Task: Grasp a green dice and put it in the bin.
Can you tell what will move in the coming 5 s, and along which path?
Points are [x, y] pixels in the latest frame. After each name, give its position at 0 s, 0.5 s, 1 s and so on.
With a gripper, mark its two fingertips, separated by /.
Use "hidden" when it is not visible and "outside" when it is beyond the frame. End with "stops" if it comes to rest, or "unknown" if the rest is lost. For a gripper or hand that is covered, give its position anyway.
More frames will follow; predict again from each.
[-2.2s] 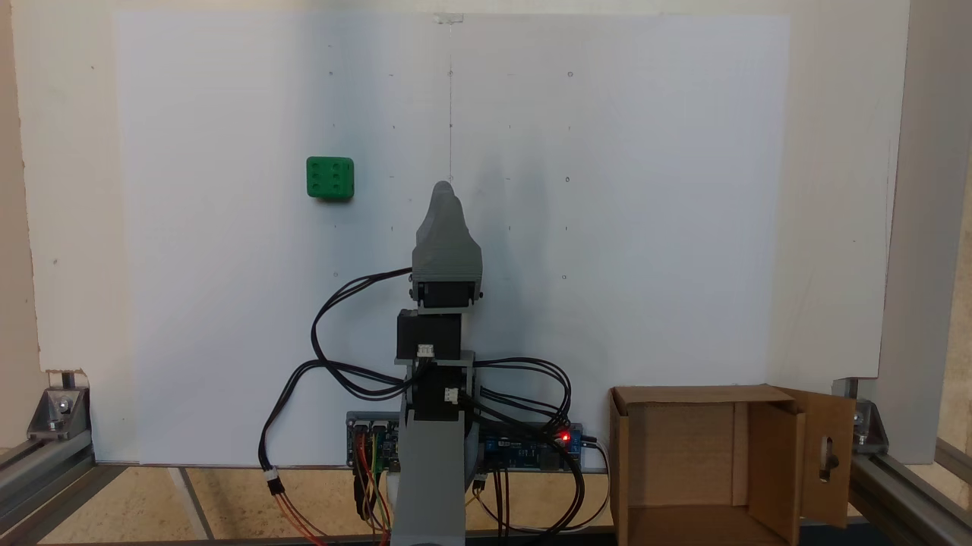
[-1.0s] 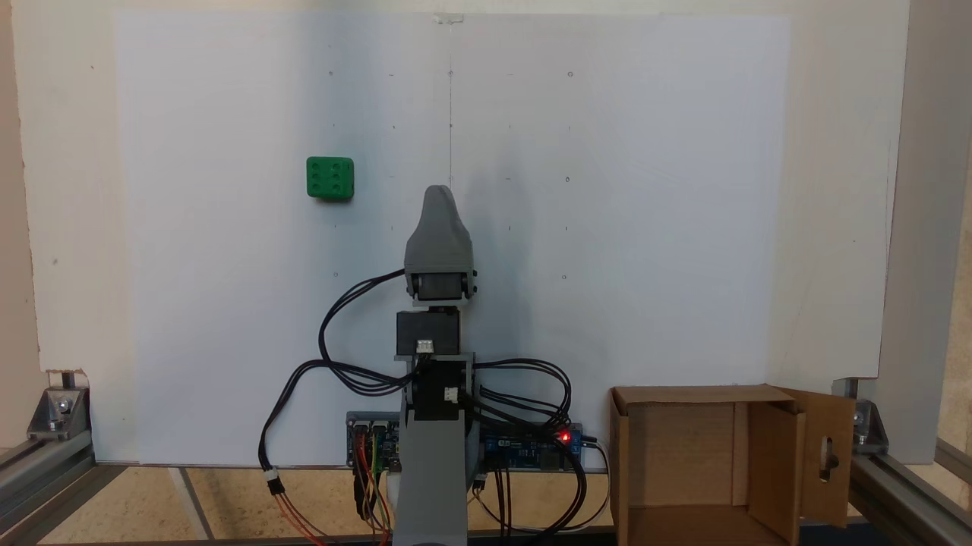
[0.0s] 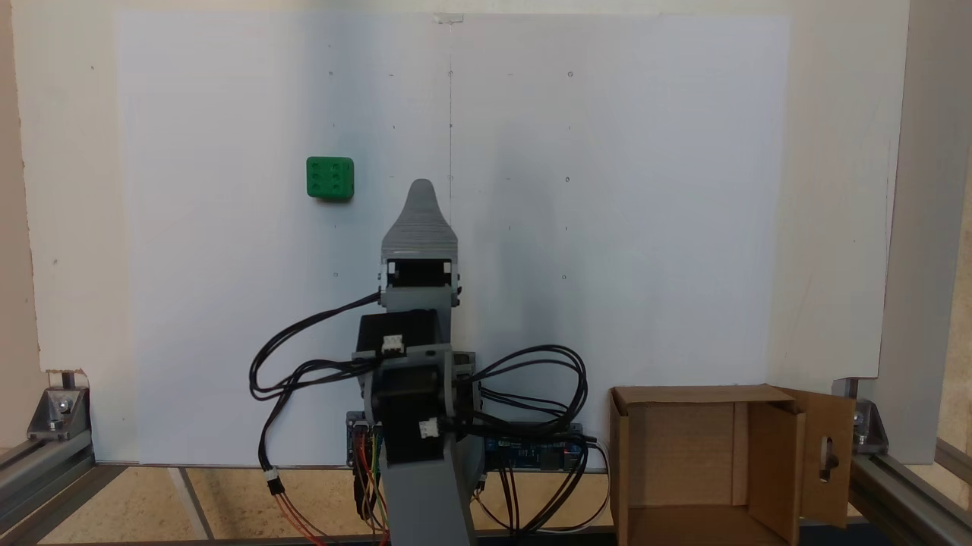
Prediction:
gripper: [418, 176]/[416, 232] [360, 190]/[360, 256] [337, 157]/[330, 222] [322, 157]/[318, 222] [318, 150]/[315, 214] [317, 135]/[312, 198] [317, 135]/[312, 196] [323, 139]/[318, 199] [331, 144]/[326, 202] [338, 148]/[332, 204] [339, 143]/[333, 200]

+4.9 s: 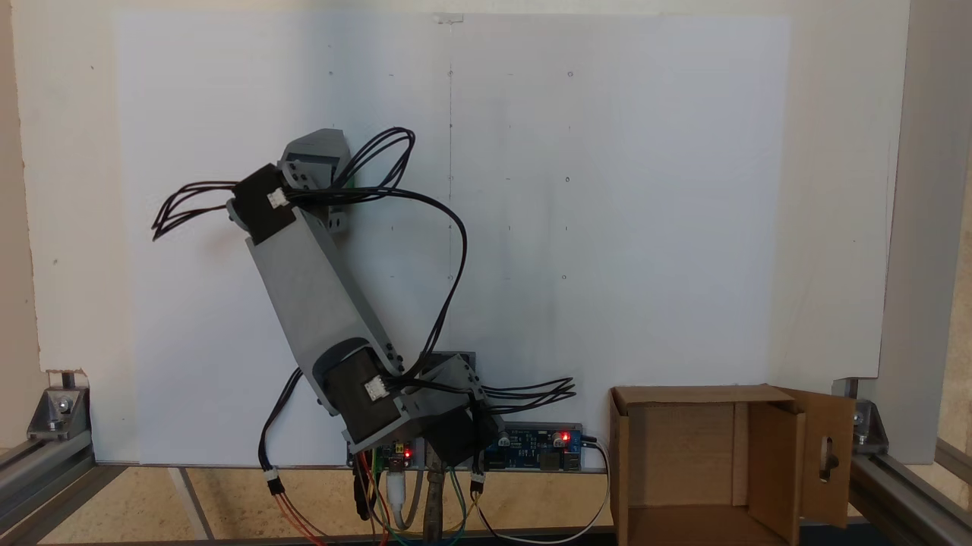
green dice: [330, 179] [330, 179] [330, 179] [330, 179] hidden hidden [708, 379] [716, 416] [727, 463] [727, 461] hidden
gripper: [339, 143]/[332, 199] [339, 149]/[333, 199] [339, 158]/[334, 199] [344, 173]/[340, 201] [368, 146]/[355, 179] [420, 131]/[400, 162] [686, 273]/[650, 286] [684, 413]/[655, 419] [768, 470]/[736, 470] [786, 482]/[732, 481] [812, 397]/[735, 393]

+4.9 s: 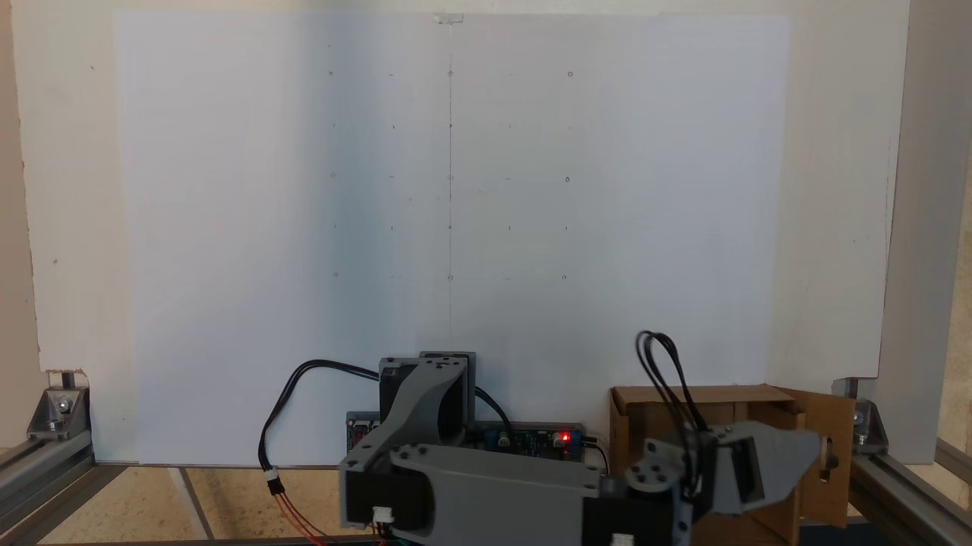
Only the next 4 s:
gripper: [828, 440]/[755, 434] [626, 163]/[583, 205] [394, 133]/[405, 175] [445, 129]/[446, 149] [429, 172]/[435, 162] [431, 215]/[437, 196] stops

